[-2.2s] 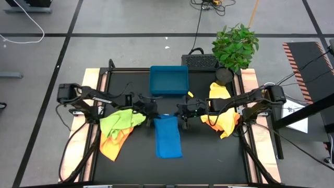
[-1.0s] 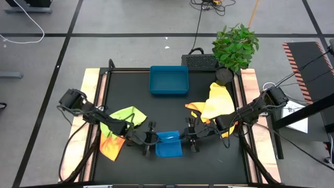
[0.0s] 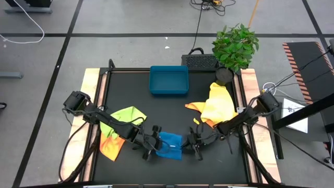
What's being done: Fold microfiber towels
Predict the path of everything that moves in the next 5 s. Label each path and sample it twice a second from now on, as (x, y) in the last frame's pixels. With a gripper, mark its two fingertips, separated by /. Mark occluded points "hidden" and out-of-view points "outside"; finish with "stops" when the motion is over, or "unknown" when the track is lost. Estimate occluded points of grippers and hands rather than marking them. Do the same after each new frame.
blue towel: (169, 146) (171, 148) (172, 150) (173, 151) (173, 151) (173, 151) (173, 150) (174, 146) (173, 139) (174, 133) (171, 111)
left gripper: (163, 146)/(162, 147) (160, 151)/(160, 152) (161, 147)/(158, 154) (161, 143)/(159, 150) (161, 138)/(159, 145) (162, 135)/(160, 142) (164, 139)/(163, 140) (167, 128)/(165, 132) (167, 129)/(166, 131) (166, 126)/(165, 128) (163, 105)/(163, 107)
right gripper: (181, 146)/(181, 147) (184, 152)/(185, 154) (186, 148)/(188, 155) (183, 140)/(185, 148) (181, 135)/(183, 142) (182, 134)/(184, 140) (181, 137)/(182, 139) (180, 132)/(181, 134) (180, 126)/(181, 128) (180, 119)/(181, 121) (178, 101)/(178, 102)

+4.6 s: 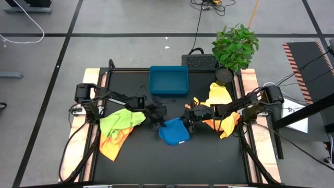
blue towel: (174, 132) (170, 106) (169, 85) (171, 82) (172, 81) (172, 80) (172, 80) (172, 80) (173, 81) stops
left gripper: (166, 125)/(165, 127) (162, 100)/(162, 101) (161, 79)/(161, 80) (163, 74)/(163, 76) (164, 73)/(164, 74) (164, 73)/(164, 74) (164, 72)/(164, 74) (164, 72)/(164, 74) (163, 72)/(164, 77) (164, 74)/(165, 80) (165, 110)/(165, 115)
right gripper: (180, 118)/(181, 119) (177, 97)/(177, 98) (177, 79)/(177, 80) (180, 73)/(180, 75) (180, 71)/(180, 73) (181, 72)/(181, 73) (182, 72)/(182, 74) (182, 73)/(182, 75) (184, 74)/(183, 79) (188, 74)/(187, 81) (188, 101)/(188, 108)

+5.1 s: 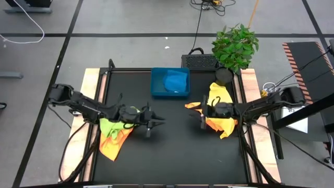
yellow towel: (219, 109) (219, 109) (219, 109) (219, 109) (219, 109) (219, 109) (220, 108) (213, 111) (206, 115) (199, 118) (196, 119)
left gripper: (165, 119)/(165, 123) (162, 114)/(162, 119) (163, 110)/(163, 113) (162, 118)/(162, 122) (158, 137)/(157, 142) (157, 139)/(156, 143) (157, 138)/(157, 142) (163, 131)/(163, 136) (169, 123)/(169, 131) (175, 116)/(175, 126) (175, 116)/(175, 125)
right gripper: (188, 108)/(188, 114) (192, 111)/(192, 118) (191, 110)/(191, 117) (191, 123)/(192, 128) (198, 127)/(198, 133) (201, 124)/(202, 130) (204, 123)/(204, 124) (197, 125)/(197, 127) (190, 127)/(190, 129) (183, 130)/(183, 131) (182, 129)/(182, 130)

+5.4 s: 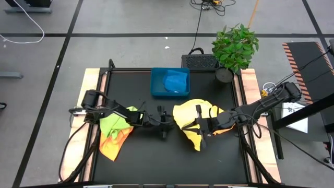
yellow towel: (193, 120) (190, 119) (187, 119) (182, 120) (176, 122) (167, 134) (162, 151) (168, 143) (173, 130) (175, 132) (175, 139)
left gripper: (175, 116)/(175, 125) (172, 114)/(172, 118) (168, 111)/(168, 113) (161, 106)/(161, 108) (153, 107)/(153, 108) (139, 126)/(139, 128) (131, 146)/(131, 148) (134, 127)/(135, 128) (146, 111)/(146, 112) (150, 121)/(150, 123) (151, 137)/(151, 139)
right gripper: (182, 128)/(182, 130) (183, 126)/(183, 128) (186, 125)/(186, 126) (189, 124)/(189, 126) (193, 125)/(193, 127) (195, 129)/(195, 131) (196, 145)/(196, 146) (198, 125)/(198, 127) (201, 111)/(201, 113) (201, 113)/(201, 114) (202, 117)/(202, 119)

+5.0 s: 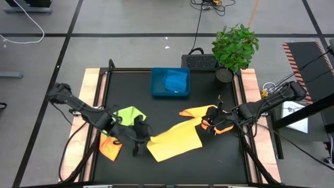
yellow towel: (175, 139) (179, 129) (180, 126) (181, 127) (181, 127) (180, 126) (179, 124) stops
left gripper: (151, 137)/(151, 139) (157, 113)/(157, 115) (161, 107)/(160, 109) (161, 110)/(160, 115) (159, 124)/(157, 132) (157, 138)/(154, 145) (158, 136)/(155, 144) (159, 135)/(157, 142) (161, 135)/(158, 141) (162, 134)/(160, 140) (163, 133)/(161, 138)
right gripper: (202, 117)/(202, 119) (206, 108)/(206, 109) (208, 105)/(208, 107) (207, 106)/(208, 111) (201, 114)/(201, 120) (194, 123)/(195, 127) (193, 124)/(194, 128) (193, 124)/(195, 129) (194, 124)/(196, 128) stops

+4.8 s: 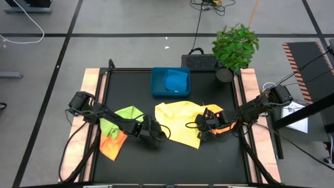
yellow towel: (180, 123) (180, 123) (180, 123) (180, 123) (180, 122) (180, 121) (181, 120) (180, 122) (177, 128) (175, 137) (176, 139)
left gripper: (163, 134)/(161, 140) (164, 128)/(162, 133) (162, 127)/(161, 131) (161, 131)/(159, 136) (163, 134)/(161, 139) (165, 129)/(163, 131) (164, 125)/(163, 127) (160, 128)/(159, 130) (151, 141)/(151, 143) (146, 153)/(146, 155) (146, 157)/(146, 158)
right gripper: (196, 123)/(197, 126) (196, 123)/(197, 126) (196, 123)/(197, 126) (196, 123)/(197, 126) (196, 123)/(197, 126) (196, 123)/(197, 126) (196, 123)/(197, 126) (196, 123)/(197, 126) (196, 125)/(197, 129) (197, 130)/(198, 133) (197, 132)/(198, 135)

